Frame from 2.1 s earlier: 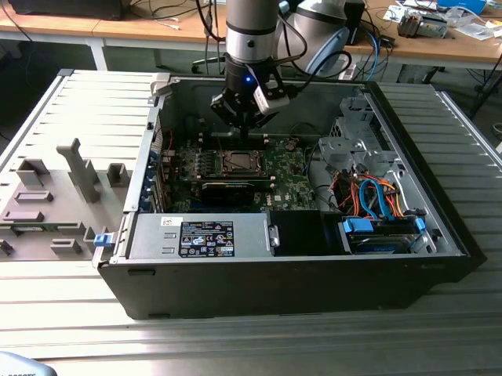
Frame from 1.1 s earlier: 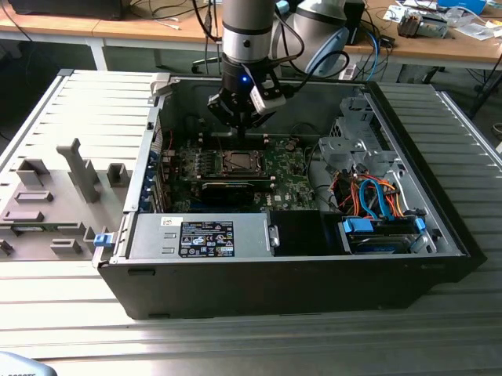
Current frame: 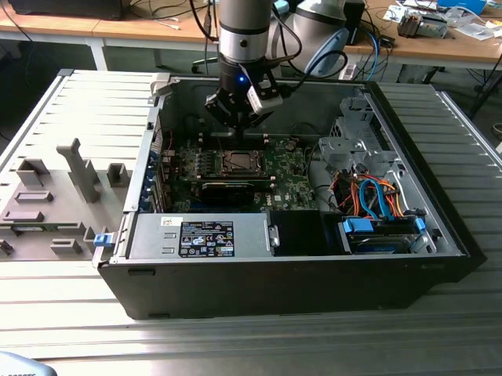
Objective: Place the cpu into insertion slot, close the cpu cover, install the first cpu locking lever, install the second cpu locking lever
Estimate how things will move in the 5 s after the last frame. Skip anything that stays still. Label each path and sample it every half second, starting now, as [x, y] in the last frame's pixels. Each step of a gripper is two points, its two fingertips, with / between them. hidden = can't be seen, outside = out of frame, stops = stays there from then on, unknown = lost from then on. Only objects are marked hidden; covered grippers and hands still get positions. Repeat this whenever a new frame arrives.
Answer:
gripper: [239, 144]/[239, 144] [238, 144]/[237, 144] [236, 144]/[235, 144] [234, 144]/[233, 144] [232, 144]/[232, 144] [230, 144]/[230, 144] [229, 144]/[229, 144] [228, 144]/[227, 144] stops

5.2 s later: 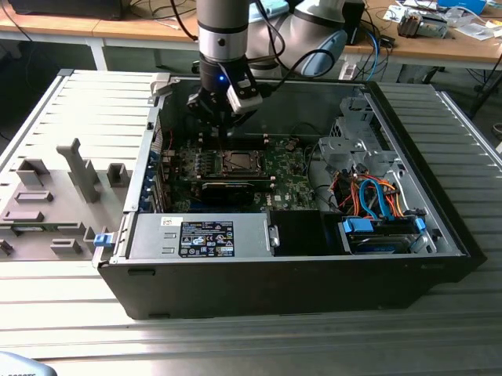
gripper: [223, 144]/[223, 144] [222, 144]/[222, 144] [221, 144]/[221, 144] [220, 144]/[220, 144] [214, 144]/[214, 144] [212, 143]/[211, 143] [210, 143]/[210, 143] [208, 143]/[208, 143] stops

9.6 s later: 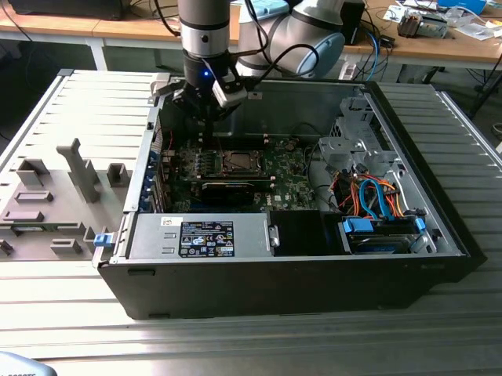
metal cpu locking lever: [220, 144] [221, 144] [221, 143] [222, 143] [223, 142] [230, 142] [236, 143] stops
gripper: [210, 137]/[210, 137] [212, 137]/[212, 137] [215, 137]/[214, 137] [217, 137]/[217, 137] [220, 136]/[219, 136] [222, 136]/[222, 136] stops

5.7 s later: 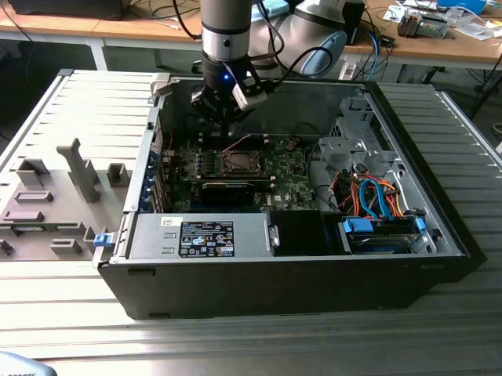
gripper: [225, 138]/[225, 138] [225, 139]/[225, 139] [225, 140]/[225, 140] [225, 142]/[225, 142] [228, 142]/[228, 142] [230, 143]/[230, 143] [231, 143]/[231, 143] [233, 144]/[233, 144] [236, 145]/[235, 145] [239, 147]/[238, 147] [241, 148]/[241, 148]

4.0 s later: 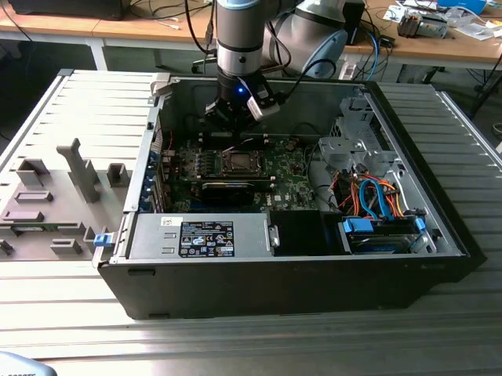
gripper: [236, 145]/[235, 145] [239, 147]/[238, 147] [241, 148]/[241, 148] [244, 150]/[244, 150] [246, 151]/[246, 151] [247, 151]/[247, 151] [248, 149]/[247, 149] [248, 147]/[247, 147] [248, 149]/[248, 149] [248, 153]/[248, 153] [248, 154]/[248, 154]

